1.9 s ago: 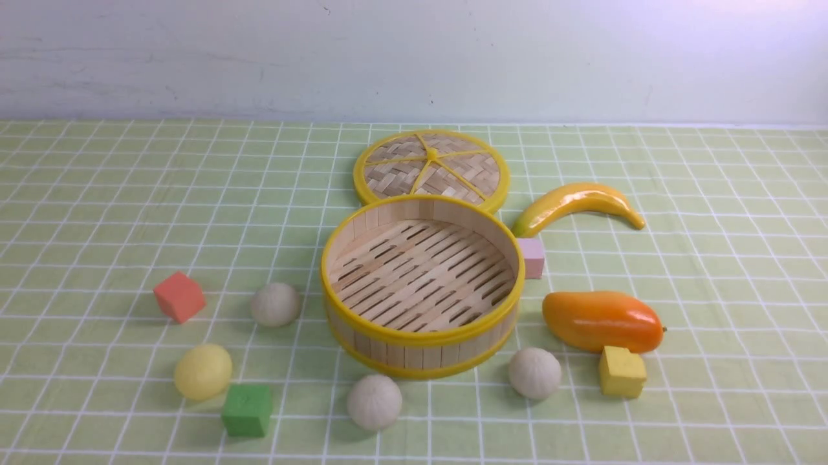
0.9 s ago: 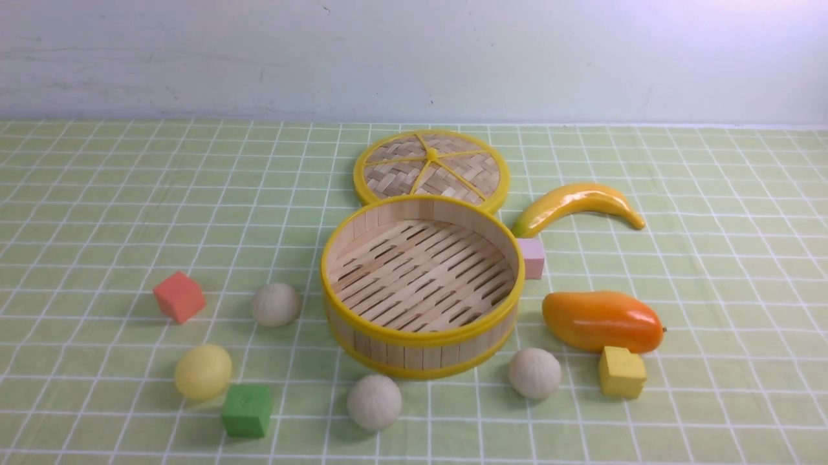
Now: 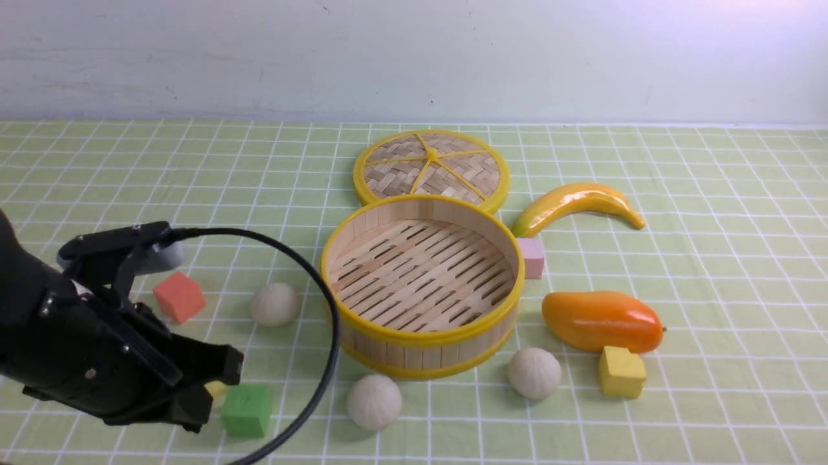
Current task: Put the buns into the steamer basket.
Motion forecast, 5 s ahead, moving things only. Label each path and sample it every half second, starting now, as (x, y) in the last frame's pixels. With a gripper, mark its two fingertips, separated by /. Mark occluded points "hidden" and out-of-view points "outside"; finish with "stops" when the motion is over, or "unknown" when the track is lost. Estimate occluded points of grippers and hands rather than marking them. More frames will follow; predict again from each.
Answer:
yellow bun: (203, 372) (205, 370) (207, 369) (283, 334) (408, 276) (413, 307) stops
white bun: (276, 305) (276, 305) (276, 305) (276, 305) (276, 305) (276, 305) (276, 305) (276, 305) (277, 306) (263, 293) (375, 252)
robot's left gripper: (201, 411)/(201, 411) (181, 349)/(198, 349) (192, 356)/(218, 356) (207, 338)/(207, 338) (405, 262)/(405, 262) (397, 272)/(437, 284) (248, 303)/(260, 306) (253, 281)/(282, 282) (259, 295)/(288, 297) (267, 284)/(267, 284) (375, 236)/(376, 236)

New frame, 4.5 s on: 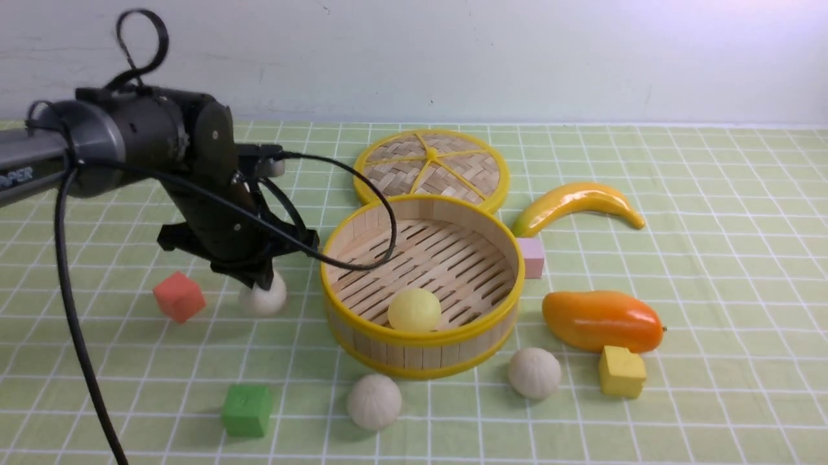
white bun: (263, 293) (375, 252) (373, 266) hidden hidden hidden hidden (373, 271) stops
white bun: (374, 402) (374, 402) (374, 402) (374, 402) (374, 402) (369, 401) (370, 401) (412, 308) (428, 251) (430, 261) (430, 261)
robot's left gripper: (267, 284)/(267, 284) (375, 236)/(376, 236) (357, 241)/(395, 249) (361, 381)/(366, 383) (372, 389)/(397, 399) (360, 383)/(390, 392) (367, 385)/(382, 389) (409, 314)/(409, 314) (432, 238)/(435, 240) (399, 216)/(443, 238) (346, 169)/(346, 169)

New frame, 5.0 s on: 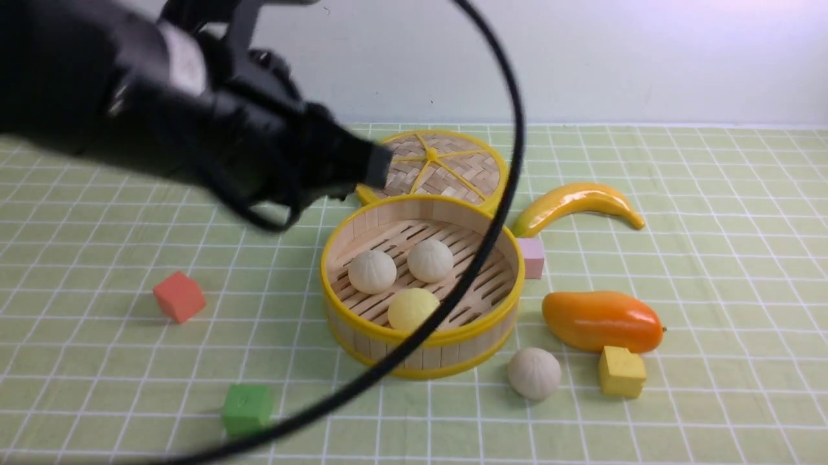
white bun: (534, 373) (534, 373) (534, 373) (534, 373) (534, 373) (535, 373) (537, 375) (546, 337) (491, 294) (477, 296) (475, 301)
robot's left gripper: (346, 169)/(346, 169) (191, 359)/(191, 359) (176, 404)/(176, 404) (175, 402)/(175, 402) (175, 402)/(175, 402) (175, 402)/(176, 402) (174, 401)/(176, 402) (174, 399)/(176, 400) (174, 399)/(176, 400) (175, 406)/(178, 408) (176, 414)/(179, 415)
robot's right gripper: outside outside outside (639, 341)/(666, 336) (519, 355)/(543, 347) (519, 364)/(542, 359) (524, 365)/(540, 361) (543, 332)/(545, 331) (472, 260)/(475, 259) (456, 273)/(493, 263) (607, 223)/(607, 223)

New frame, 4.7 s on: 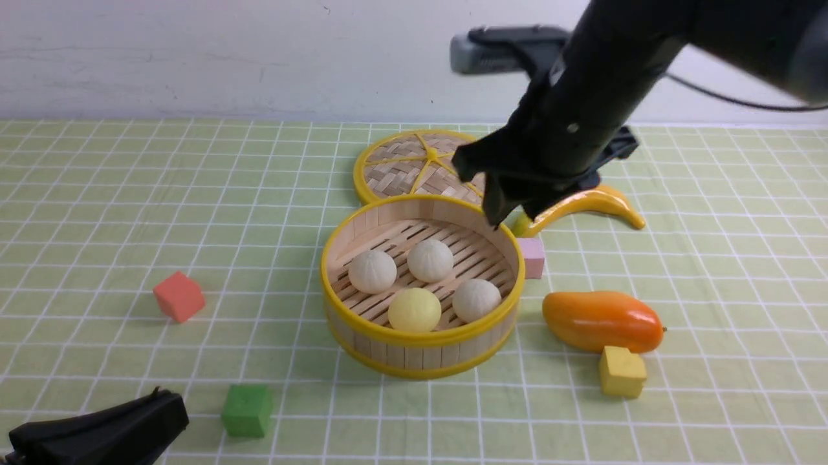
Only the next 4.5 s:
robot's left gripper: (175, 407)/(178, 409) (176, 415)/(180, 417) (176, 416)/(180, 419) (175, 418)/(181, 421) (175, 422)/(183, 427) (173, 417)/(183, 422) (14, 450)/(14, 450) outside stops
robot's right gripper: (482, 221)/(519, 214) (668, 243)/(668, 243) outside outside outside outside stops

